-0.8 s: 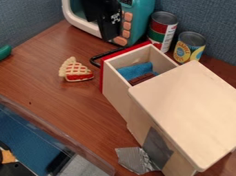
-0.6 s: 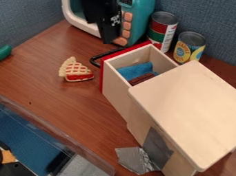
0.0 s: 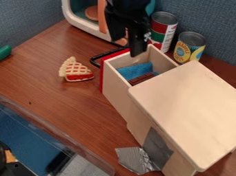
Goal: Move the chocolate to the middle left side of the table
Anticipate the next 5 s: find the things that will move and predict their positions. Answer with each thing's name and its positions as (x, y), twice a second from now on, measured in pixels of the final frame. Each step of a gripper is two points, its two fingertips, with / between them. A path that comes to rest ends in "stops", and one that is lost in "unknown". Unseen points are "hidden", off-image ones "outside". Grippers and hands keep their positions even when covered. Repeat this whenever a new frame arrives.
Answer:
brown chocolate bar: (143, 80) (143, 80) (143, 80) (143, 80) (143, 80) (143, 80) (143, 80) (143, 80) (143, 80) (139, 79) (132, 78)
wooden drawer with red front: (136, 79) (136, 79) (136, 79) (136, 79) (136, 79) (136, 79) (136, 79) (136, 79) (136, 79) (134, 78) (129, 78)
black robot gripper: (116, 39)/(136, 55) (127, 48)/(146, 64) (133, 54)/(152, 70) (133, 57)/(152, 74) (132, 62)/(150, 78) (132, 65)/(150, 81) (133, 68)/(148, 81) (134, 71)/(146, 81) (135, 72)/(144, 79) (124, 76)/(146, 83) (117, 76)/(142, 83)

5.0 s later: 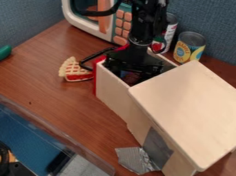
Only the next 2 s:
brown chocolate bar: (132, 78) (124, 57) (115, 35) (81, 38) (46, 42)
black robot gripper: (117, 76)/(142, 83) (110, 58)/(134, 63) (104, 39)/(126, 44) (70, 43)/(90, 47) (36, 47)/(54, 50)

